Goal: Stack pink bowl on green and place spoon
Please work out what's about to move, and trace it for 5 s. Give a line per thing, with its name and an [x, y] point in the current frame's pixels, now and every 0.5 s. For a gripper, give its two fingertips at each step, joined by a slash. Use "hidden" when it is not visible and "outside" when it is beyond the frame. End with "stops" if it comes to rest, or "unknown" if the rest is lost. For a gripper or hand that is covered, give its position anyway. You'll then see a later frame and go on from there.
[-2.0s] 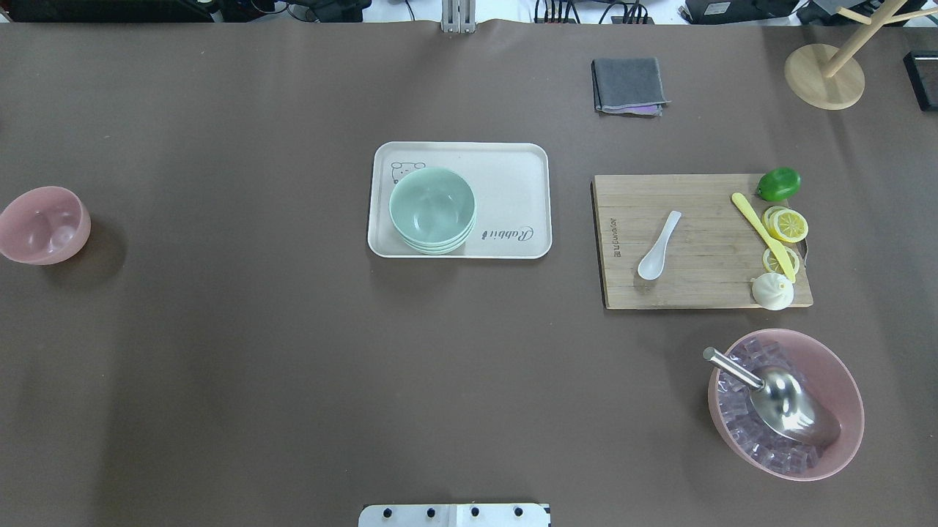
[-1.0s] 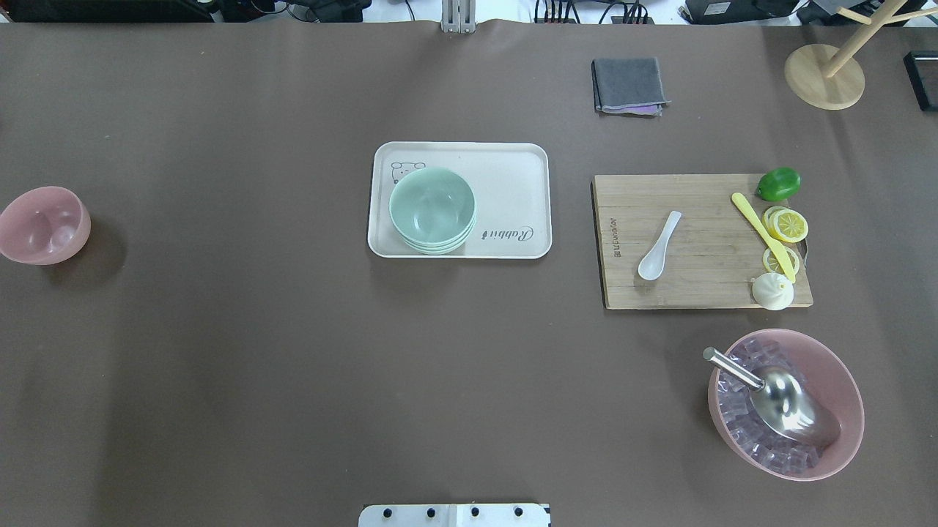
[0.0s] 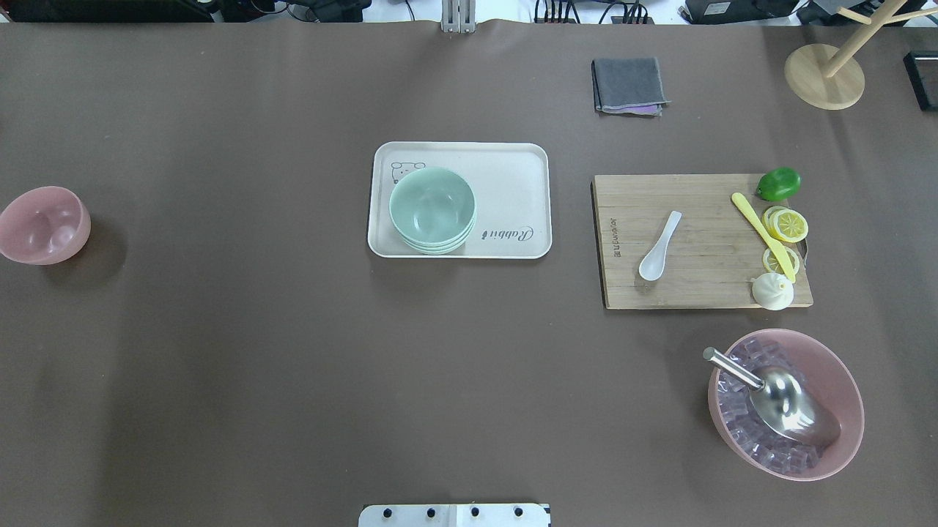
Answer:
small pink bowl: [44, 225] [44, 225] [44, 225] [44, 225] [44, 225] [44, 223] [49, 221] [62, 219] [69, 220] [73, 217] [88, 208]
robot's left gripper: outside outside outside outside outside outside/[16, 237] outside/[35, 242] [13, 234]/[30, 238] outside/[21, 226] outside/[29, 215] [24, 224]/[42, 226]
robot's right gripper: outside outside outside outside [895, 192]/outside [873, 189]/[921, 185] [867, 188]/[915, 184] [862, 183]/[912, 182] stops

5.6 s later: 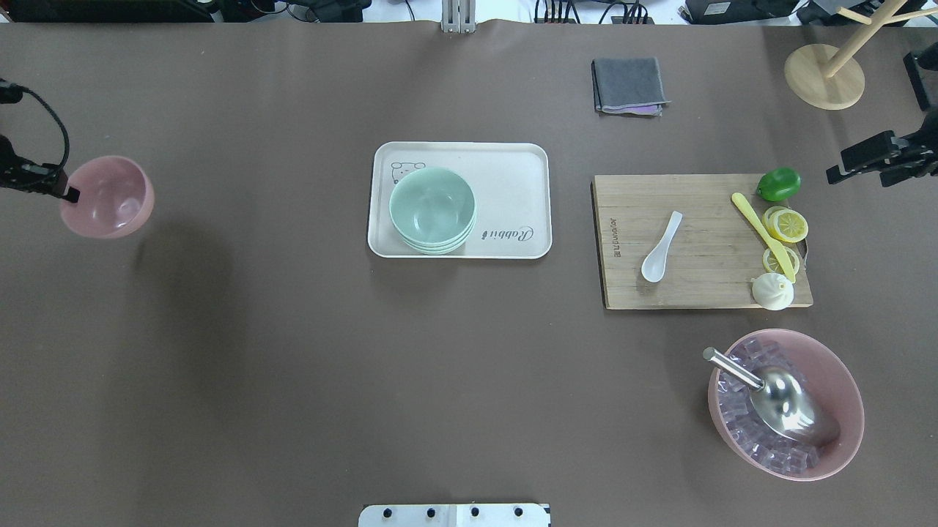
small pink bowl: [107, 198] [230, 160] [359, 177] [422, 198] [428, 206] stops
white ceramic spoon: [660, 249] [660, 249] [660, 249] [660, 249] [660, 249] [660, 249] [660, 249] [660, 250] [637, 238] [565, 207] [453, 180]
robot's left gripper: [72, 199]/[74, 199] [187, 156]/[189, 156] [346, 193]/[349, 192] [396, 203]/[399, 203] [395, 190]/[407, 189] [367, 179]/[423, 175] [357, 176]/[415, 172] [351, 170]/[409, 165] [223, 108]/[283, 106] [126, 96]/[187, 99] [48, 94]/[109, 97]
robot's right gripper: [832, 179]/[882, 181] [737, 185]/[790, 192] [672, 207]/[725, 214] [655, 221]/[709, 228] [651, 235]/[703, 246] [644, 228]/[691, 244] [646, 229]/[687, 244] [658, 239]/[669, 242] [619, 212]/[628, 216] [504, 157]/[513, 164] [452, 160]/[461, 167]

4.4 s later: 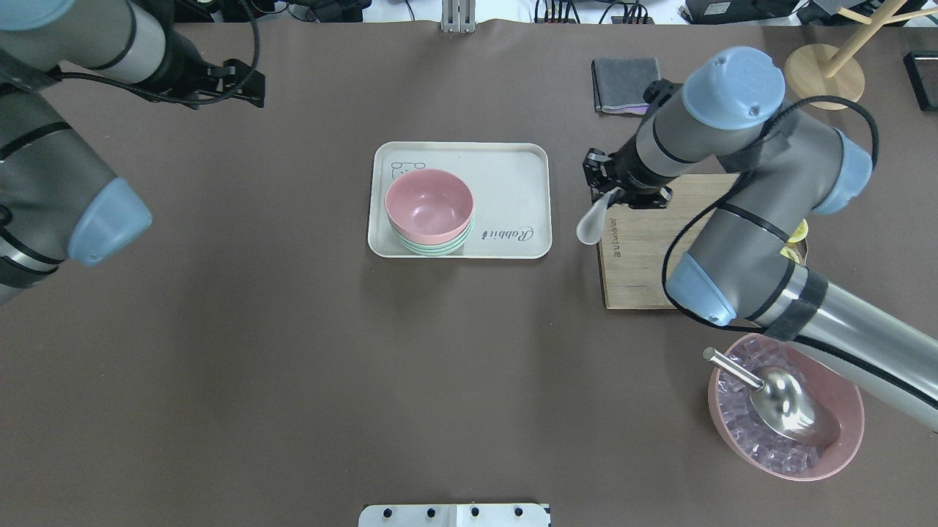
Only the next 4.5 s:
white ceramic spoon: [598, 215] [486, 188] [437, 190] stops
robot's left gripper: [149, 102]/[210, 104] [70, 87]/[132, 88] [18, 104]/[81, 108] outside/[39, 106] outside outside outside outside outside outside
robot's right gripper: [535, 168]/[544, 174] [463, 158]/[471, 165] [438, 167]/[447, 173] [458, 162]/[493, 185] [680, 149]/[734, 169] [926, 131]/outside outside outside stops

